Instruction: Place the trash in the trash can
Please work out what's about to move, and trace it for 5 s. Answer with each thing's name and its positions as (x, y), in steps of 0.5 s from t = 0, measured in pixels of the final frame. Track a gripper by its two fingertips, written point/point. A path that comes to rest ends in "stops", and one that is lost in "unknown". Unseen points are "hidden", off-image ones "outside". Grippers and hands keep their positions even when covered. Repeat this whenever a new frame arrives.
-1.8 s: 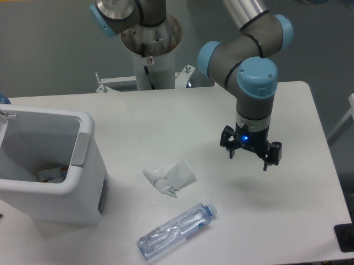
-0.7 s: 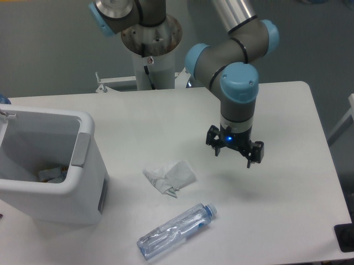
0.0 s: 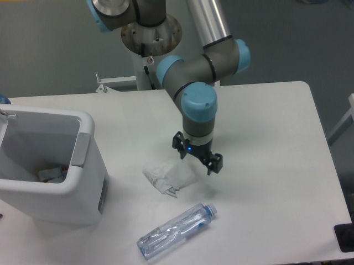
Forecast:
crumpled white wrapper: (170, 177) (170, 177) (167, 179) (164, 182) (158, 184) (141, 179) (91, 157) (43, 142) (44, 161) (46, 174) (46, 174)
gripper: (210, 173)/(185, 158) (195, 172)/(173, 156) (187, 175)/(180, 169) (185, 174)/(185, 174) (185, 183)/(185, 183) (164, 174)/(164, 174) (114, 151)/(114, 151) (75, 141)/(70, 137) (84, 146)/(53, 124) (161, 176)/(126, 159) (194, 210)/(161, 195)

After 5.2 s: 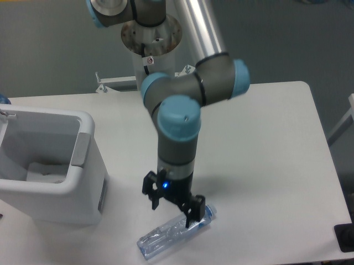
clear plastic bottle: (176, 231) (176, 231) (176, 231) (176, 231) (175, 230) (170, 226) (167, 224) (152, 219) (119, 193) (71, 165) (22, 146)
gripper: (188, 222)/(158, 206) (170, 240)/(144, 221) (170, 248)/(146, 227) (166, 252)/(144, 231) (163, 251)/(147, 236) (159, 249)/(150, 241) (159, 247)/(148, 238) (151, 242)/(134, 232) (127, 212)/(106, 199) (59, 178)/(38, 159) (5, 168)/outside

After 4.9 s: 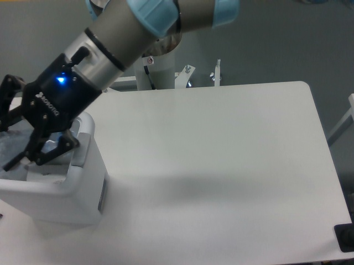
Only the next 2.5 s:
clear plastic bottle: (23, 146) (17, 144) (40, 148) (58, 151) stops
gripper: (7, 167)/outside outside (8, 171)/outside (108, 188)/(69, 155) (211, 190)/(172, 168) (253, 192)/(215, 178)

